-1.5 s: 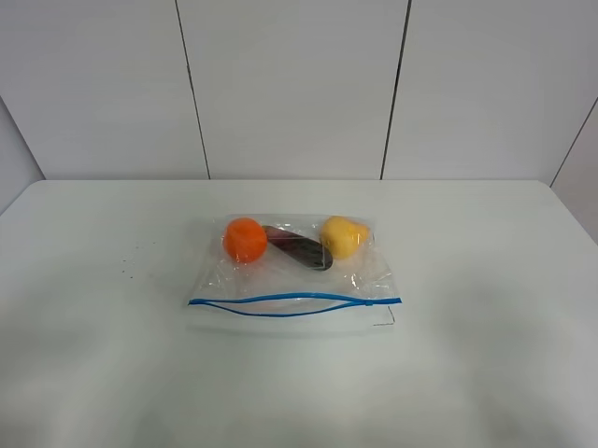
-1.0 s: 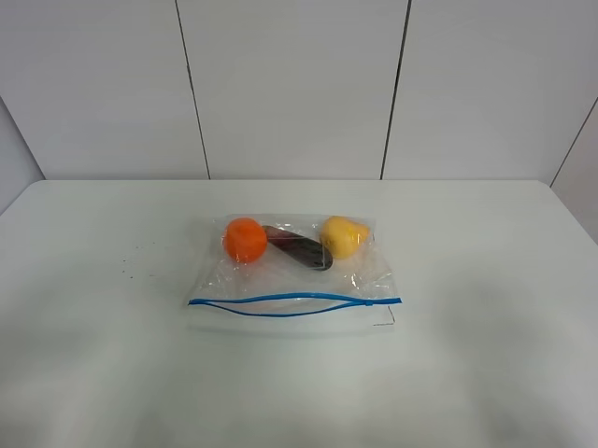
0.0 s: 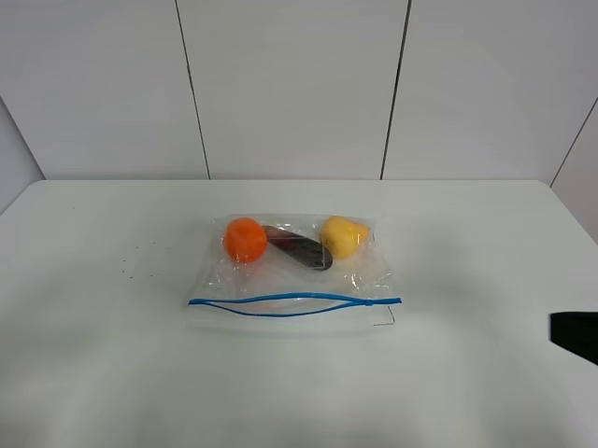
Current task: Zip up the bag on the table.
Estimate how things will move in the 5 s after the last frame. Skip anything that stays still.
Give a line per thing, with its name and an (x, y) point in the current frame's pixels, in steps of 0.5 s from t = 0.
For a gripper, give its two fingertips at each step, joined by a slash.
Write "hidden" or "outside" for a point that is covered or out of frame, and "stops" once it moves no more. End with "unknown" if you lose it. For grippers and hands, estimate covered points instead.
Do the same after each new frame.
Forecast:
right gripper: (550, 327)/(596, 359) (494, 297)/(527, 325) (437, 268)/(457, 291) (421, 263)/(439, 283) (407, 270)/(426, 291) (375, 272)/(394, 293) (359, 271)/(376, 291) (360, 276)/(370, 289) (363, 281)/(368, 289) (363, 279)/(367, 288) (363, 267)/(367, 275)

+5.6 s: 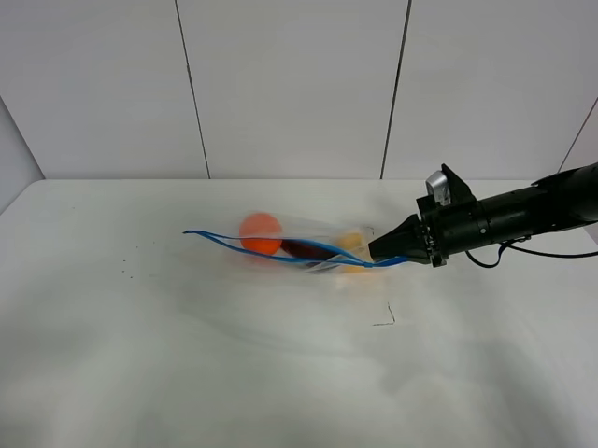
left gripper: outside outside outside outside outside (260, 170)/(280, 282) (339, 215)/(340, 315) (371, 230)/(367, 322) (372, 232)/(369, 311) (372, 249)/(370, 291) (370, 262)/(369, 273)

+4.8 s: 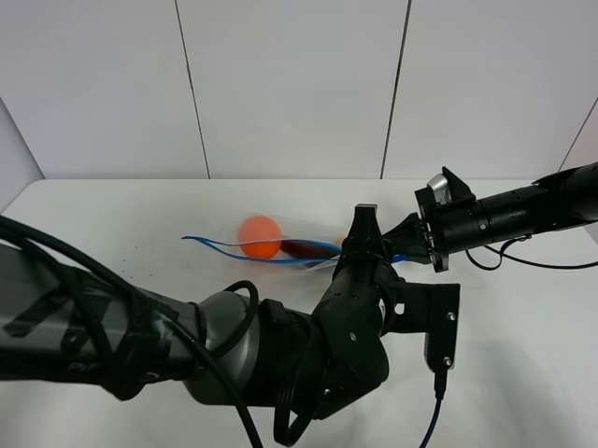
left gripper: (371, 262)/(370, 276) (368, 262)/(368, 268) (371, 264)/(371, 270) (370, 263)/(370, 269) (369, 262)/(369, 268) (369, 262)/(369, 268) (364, 262)/(364, 267) (358, 261)/(358, 267) (333, 259)/(333, 264) (308, 256)/(308, 262) (262, 253)/(262, 258)

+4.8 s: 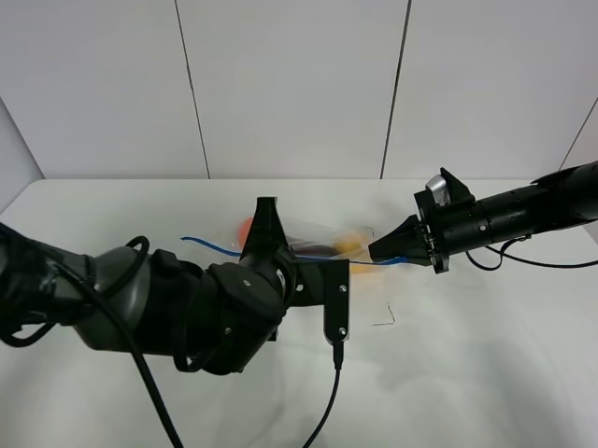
left gripper: (274, 254)/(274, 259) (237, 250)/(237, 256) (208, 249)/(208, 254) (195, 249)/(195, 255) (191, 248)/(192, 256) (190, 237)/(194, 268) (186, 221)/(194, 278) (187, 216)/(199, 281) (179, 211)/(202, 279) (174, 204)/(205, 267) (181, 195)/(206, 234)

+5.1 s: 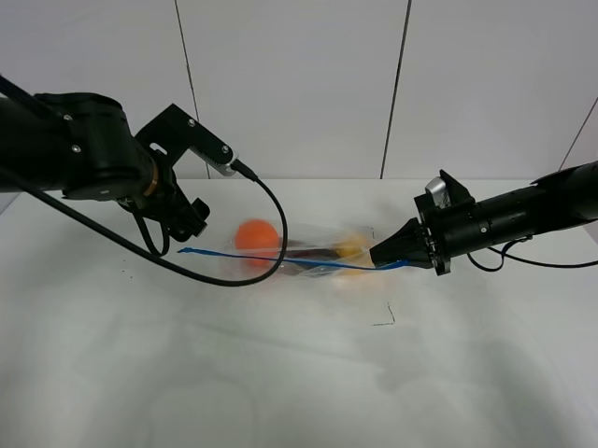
left gripper: (184, 194)/(206, 227) (169, 207)/(165, 238) (113, 190)/(107, 230) (70, 204)/(72, 247) (62, 209)/(65, 253) (51, 188)/(58, 232) outside outside outside outside outside

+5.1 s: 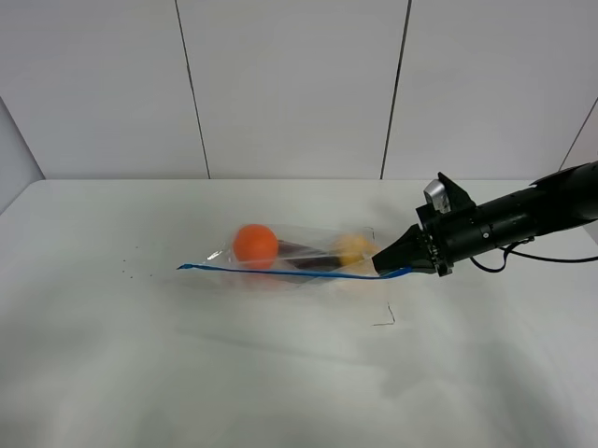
clear zip bag with blue zipper: (297, 257) (297, 257) (297, 257) (297, 257) (297, 257) (298, 259) (299, 262) (300, 265) (301, 274) (303, 284) (303, 284)
right gripper: (372, 260)/(377, 270) (372, 260)/(377, 270) (372, 260)/(377, 270) (372, 260)/(377, 270) (372, 260)/(377, 270) (370, 259)/(380, 273) (368, 257)/(383, 278) (367, 255)/(387, 282) (388, 265)/(421, 286) (419, 279)/(467, 290) (525, 300)/(596, 283)

